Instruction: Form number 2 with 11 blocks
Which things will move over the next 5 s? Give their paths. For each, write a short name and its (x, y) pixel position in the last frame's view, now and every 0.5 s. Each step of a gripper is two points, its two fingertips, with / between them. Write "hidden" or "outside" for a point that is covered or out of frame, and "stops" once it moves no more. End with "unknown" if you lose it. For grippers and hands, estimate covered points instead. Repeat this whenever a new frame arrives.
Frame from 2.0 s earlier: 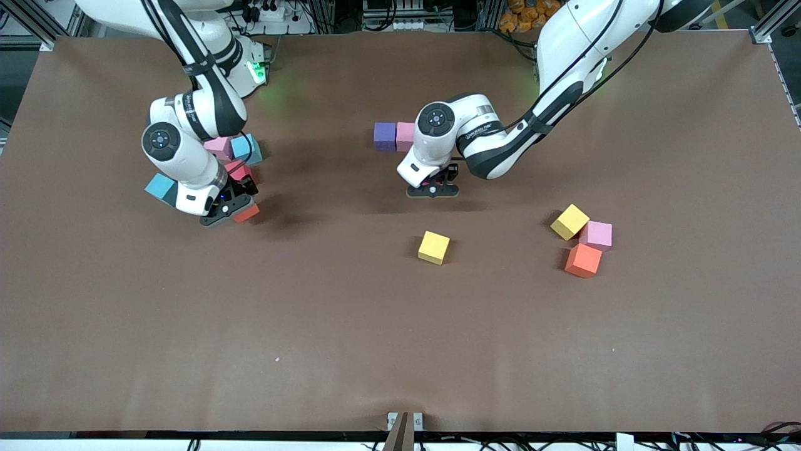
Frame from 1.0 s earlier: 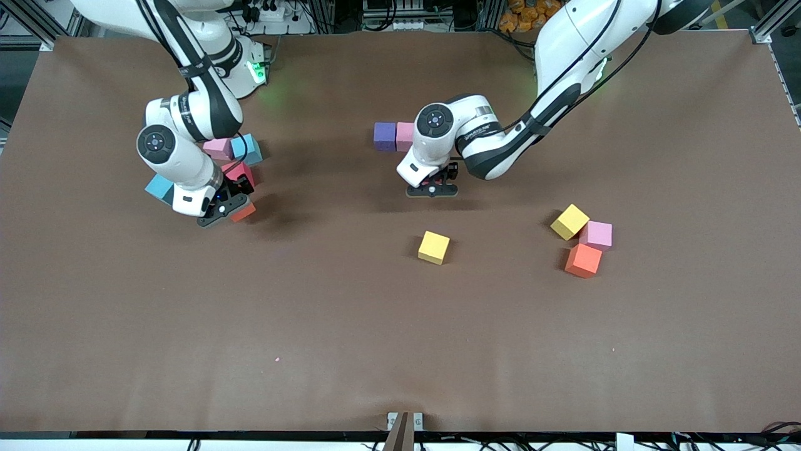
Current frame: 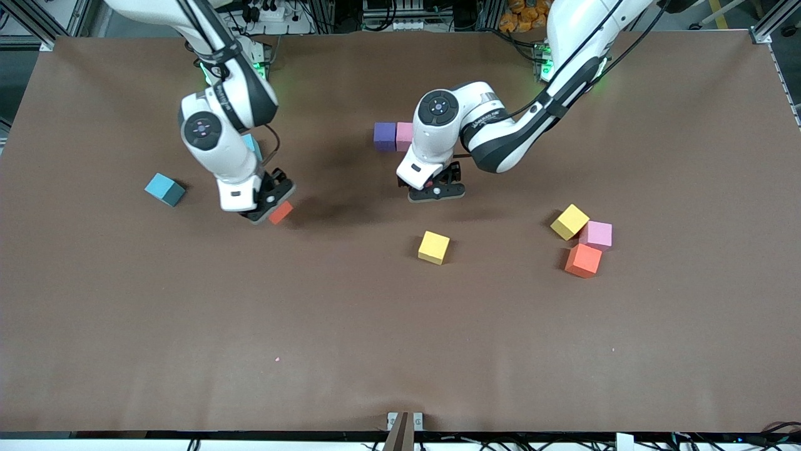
orange cube: (277, 209) (328, 199) (359, 193) (390, 187) (397, 184) (403, 182) stops
robot's left gripper: (411, 189)/(444, 185) (432, 214)/(465, 205) (485, 251)/(516, 235) (526, 257)/(555, 236) (588, 254)/(612, 227) (582, 249)/(601, 221) (570, 249)/(586, 219) (561, 244)/(576, 215) (565, 240)/(581, 212) (571, 235)/(588, 208) (569, 233)/(586, 206)
robot's right gripper: (265, 215)/(281, 200) (319, 207)/(331, 188) (365, 198)/(372, 179) (389, 194)/(394, 176) (398, 188)/(402, 169) (403, 189)/(406, 171) (404, 190)/(407, 172) (406, 189)/(408, 171) (407, 189)/(408, 170) stops

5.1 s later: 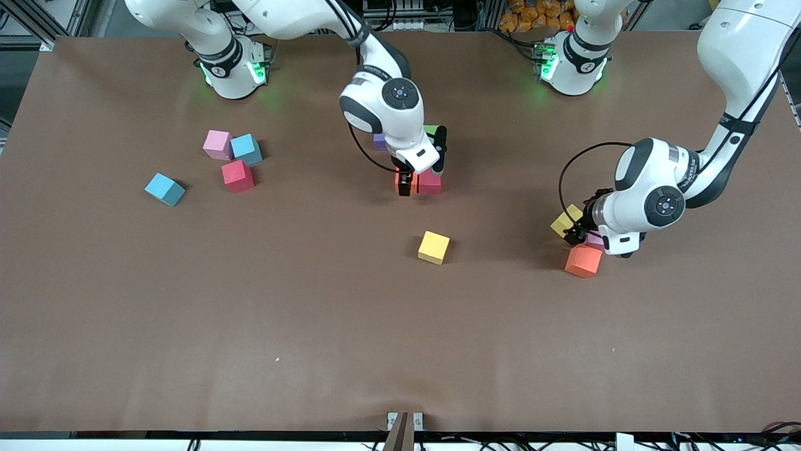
yellow cube: (569, 222) (569, 222) (569, 222) (548, 220) (518, 217) (488, 214) (446, 206) (407, 196) (385, 186) (376, 182) (374, 180)
robot's left gripper: (568, 232)/(586, 205) (566, 233)/(583, 206) (563, 232)/(578, 209) (564, 232)/(575, 216) (544, 233)/(554, 215) (486, 224)/(495, 205) (442, 213)/(449, 193) (404, 203)/(407, 182) (384, 195)/(383, 175) (371, 190)/(369, 170) (373, 187)/(372, 168)
robot's right gripper: (406, 193)/(409, 164) (364, 187)/(372, 156) (267, 213)/(285, 183) (227, 204)/(254, 183) (219, 202)/(249, 188) (206, 194)/(237, 181) (202, 189)/(233, 175) (204, 187)/(235, 174) stops

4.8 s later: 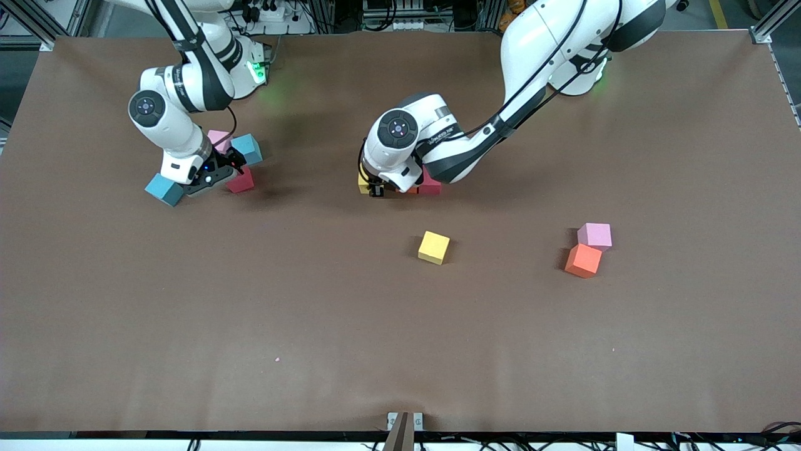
red cube: (238, 177) (238, 177) (238, 177) (238, 177) (238, 177) (239, 178) (239, 180) (242, 187) (245, 195) (248, 200) (256, 200)
robot's left gripper: (371, 188)/(369, 168) (375, 188)/(373, 168) (378, 188)/(376, 169) (383, 191)/(381, 172) (383, 190)/(381, 171) (383, 189)/(381, 170) (383, 189)/(381, 170) (383, 189)/(382, 170) (388, 195)/(387, 165) stops
robot's right gripper: (210, 186)/(239, 172) (210, 183)/(239, 169) (212, 182)/(241, 168) (216, 184)/(244, 170) (221, 185)/(248, 171) (227, 183)/(246, 174) (229, 185)/(247, 176) (233, 198)/(251, 187) (237, 205)/(256, 194) (235, 204)/(253, 192) (247, 205)/(267, 192)

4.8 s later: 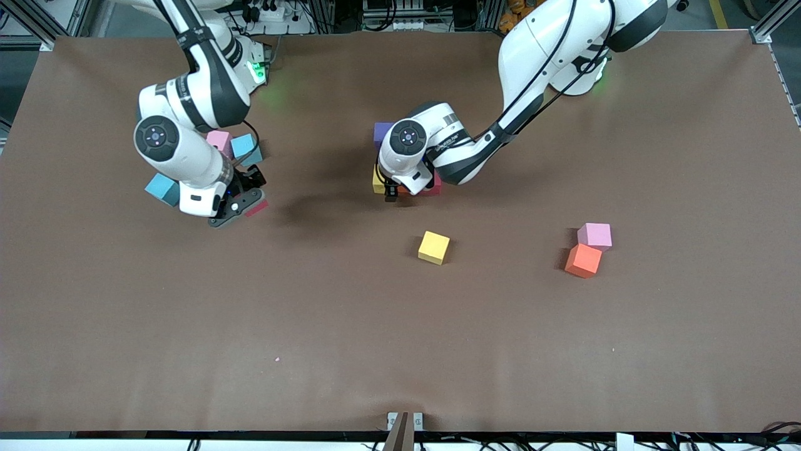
red cube: (252, 200) (267, 198) (309, 190) (363, 183) (378, 188) (380, 193) (383, 197) stops
robot's left gripper: (388, 193)/(388, 163) (384, 190)/(384, 159) (396, 203)/(397, 171) (431, 252)/(430, 218) (454, 283)/(453, 248) (476, 291)/(482, 257) (471, 287)/(479, 253) (517, 293)/(534, 262) (570, 294)/(595, 269) (555, 292)/(579, 267) (490, 280)/(511, 252)
robot's right gripper: (240, 205)/(259, 193) (257, 202)/(277, 190) (295, 193)/(316, 182) (355, 183)/(377, 176) (368, 190)/(390, 186) (369, 202)/(390, 200) stops

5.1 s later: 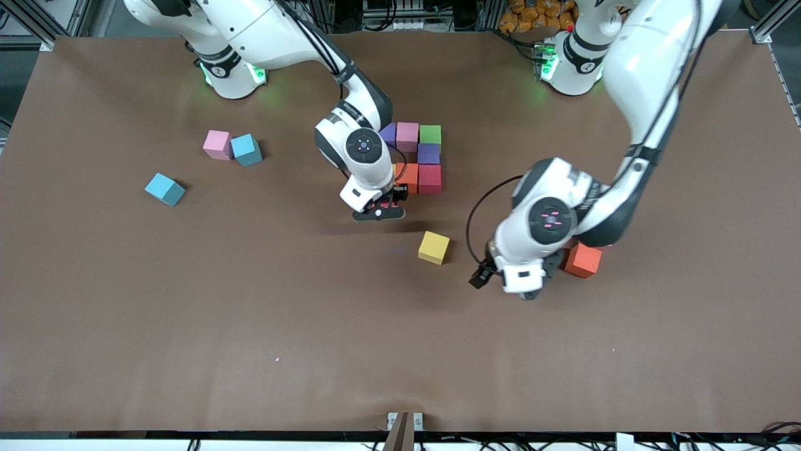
yellow cube: (433, 248) (433, 248) (433, 248) (433, 248) (433, 248) (432, 248) (430, 247) (423, 245) (408, 242) (398, 238) (392, 235)
robot's left gripper: (477, 278)/(497, 249) (437, 268)/(454, 240) (434, 264)/(448, 234) (435, 260)/(448, 231) (434, 259)/(446, 229) (434, 255)/(443, 233) (433, 255)/(441, 238) (421, 253)/(431, 237) (404, 251)/(418, 237) (391, 249)/(408, 239) (383, 241)/(401, 234)
robot's right gripper: (374, 204)/(394, 203) (370, 204)/(397, 202) (370, 205)/(401, 203) (364, 197)/(397, 195) (340, 203)/(375, 201) (282, 207)/(318, 201) (214, 207)/(248, 192) (162, 208)/(190, 186) (155, 197)/(178, 174) (148, 202)/(166, 175) (153, 201)/(169, 174)

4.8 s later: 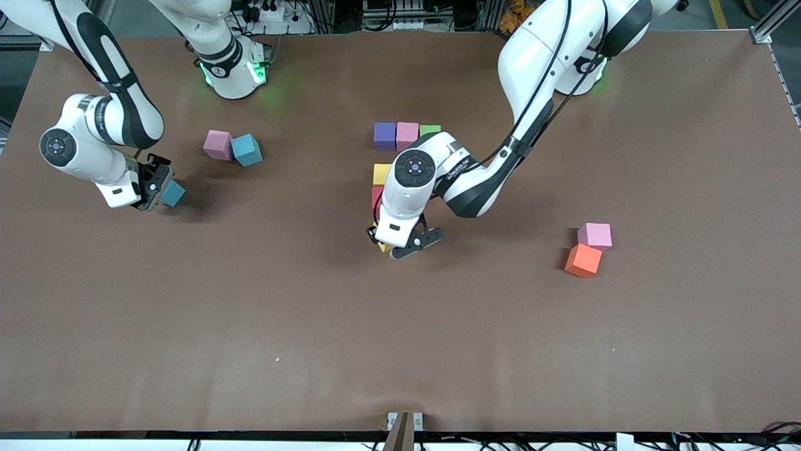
light blue cube: (164, 189) (164, 189) (164, 190) (165, 194) (165, 203) (176, 212) (187, 220) stops
robot's right gripper: (153, 201)/(169, 174) (151, 204)/(166, 176) (155, 203)/(168, 179) (159, 202)/(167, 185) (154, 215)/(162, 197) (171, 228)/(179, 209) (178, 232)/(186, 214) stops

